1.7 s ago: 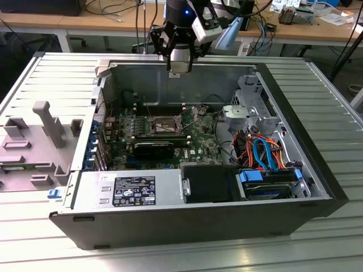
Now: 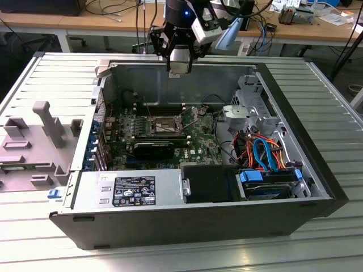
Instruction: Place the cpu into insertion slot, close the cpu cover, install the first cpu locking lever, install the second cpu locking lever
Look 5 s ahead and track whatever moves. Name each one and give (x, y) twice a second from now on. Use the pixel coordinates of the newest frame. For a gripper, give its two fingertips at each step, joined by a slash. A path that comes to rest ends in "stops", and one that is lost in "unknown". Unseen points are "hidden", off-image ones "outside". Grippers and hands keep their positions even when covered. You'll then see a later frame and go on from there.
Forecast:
silver cpu chip: (179, 69) (178, 69) (178, 70) (177, 71) (175, 72) (174, 72) stops
gripper: (188, 71)/(170, 70) (187, 71)/(169, 70) (187, 72)/(169, 71) (187, 72)/(169, 72) (185, 74)/(167, 73) (183, 75)/(165, 74) stops

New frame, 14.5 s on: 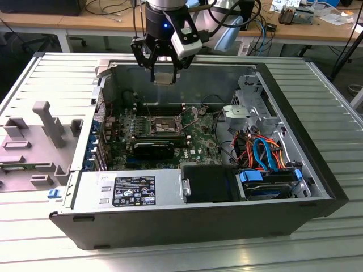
silver cpu chip: (163, 79) (163, 80) (163, 81) (163, 81) (163, 82) (163, 83) (163, 85) (163, 86) (163, 87) stops
gripper: (173, 81)/(154, 80) (172, 82)/(154, 82) (172, 83)/(154, 83) (172, 84)/(154, 83) (172, 85)/(154, 84) (172, 85)/(154, 85) (172, 86)/(154, 85) (172, 88)/(154, 87) (172, 89)/(154, 89) stops

